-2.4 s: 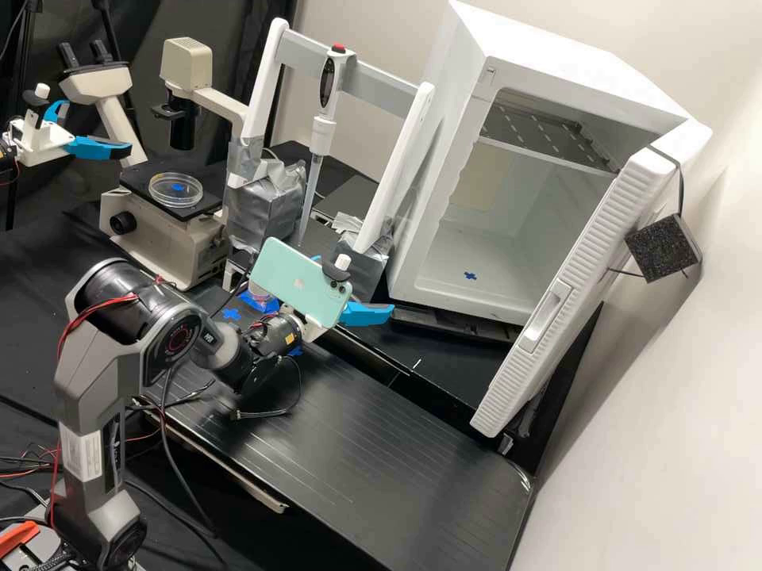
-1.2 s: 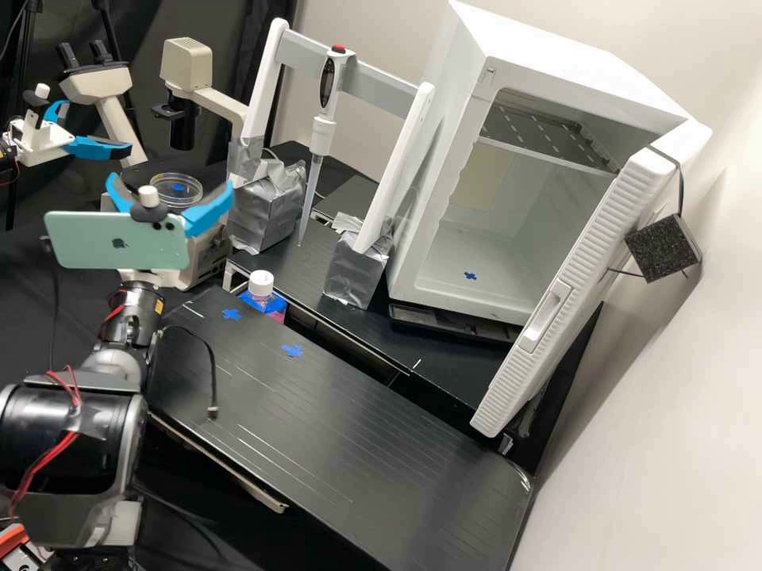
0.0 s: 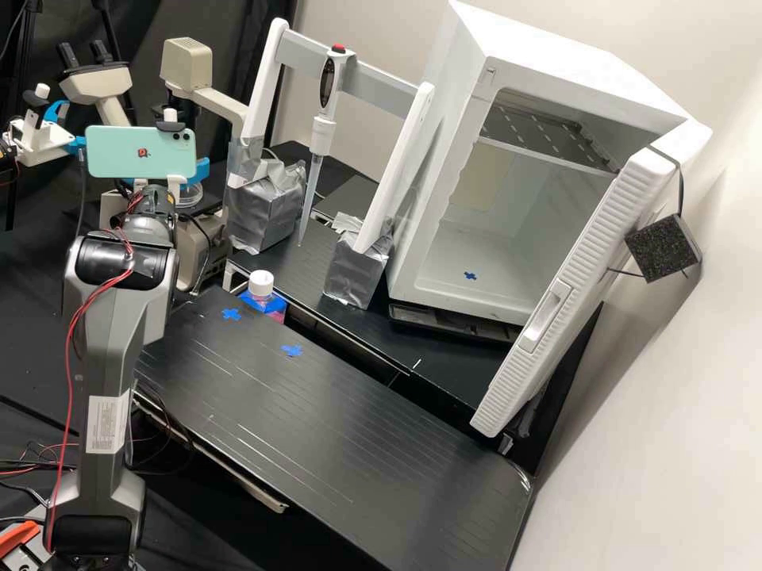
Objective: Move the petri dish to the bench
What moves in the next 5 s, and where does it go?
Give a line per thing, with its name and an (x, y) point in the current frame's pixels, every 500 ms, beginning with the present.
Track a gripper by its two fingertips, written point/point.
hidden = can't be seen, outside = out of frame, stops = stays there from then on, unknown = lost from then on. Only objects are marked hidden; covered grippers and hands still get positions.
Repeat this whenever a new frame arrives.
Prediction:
robot's right gripper: (205, 160)/(120, 151) (210, 181)/(128, 171) (205, 183)/(153, 178) (207, 184)/(155, 178) (204, 182)/(151, 176) (219, 185)/(138, 176) (226, 189)/(146, 179) (212, 185)/(161, 179) (212, 187)/(160, 180) (212, 188)/(160, 180) (190, 176)/(135, 170)

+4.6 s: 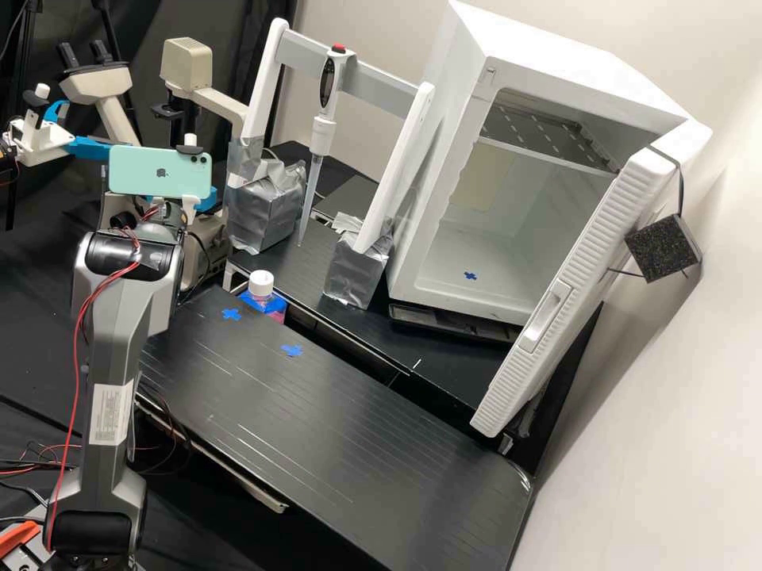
clear petri dish: hidden hidden hidden hidden (245, 268) (270, 294) (287, 316) (295, 335) (286, 341) stops
robot's right gripper: (211, 186)/(159, 178) (182, 173)/(126, 167) (164, 190)/(103, 188) (218, 247)/(159, 239) (262, 266)/(205, 251) (304, 310)/(251, 286) (317, 332)/(263, 309) (323, 344)/(270, 324) (311, 357)/(257, 335) (322, 363)/(238, 329) (316, 325)/(227, 301)

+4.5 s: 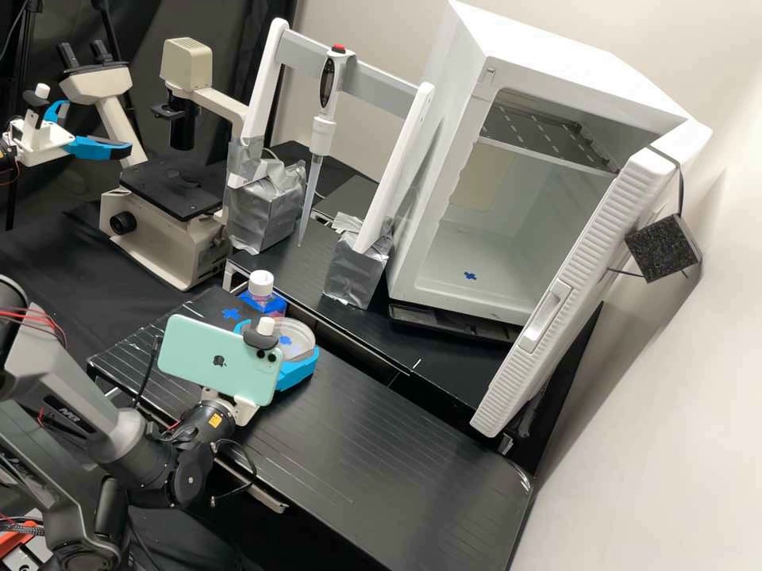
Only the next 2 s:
robot's right gripper: (322, 363)/(238, 329) (316, 325)/(227, 301) (285, 257)/(188, 222) (320, 279)/(238, 235) (330, 278)/(254, 230)

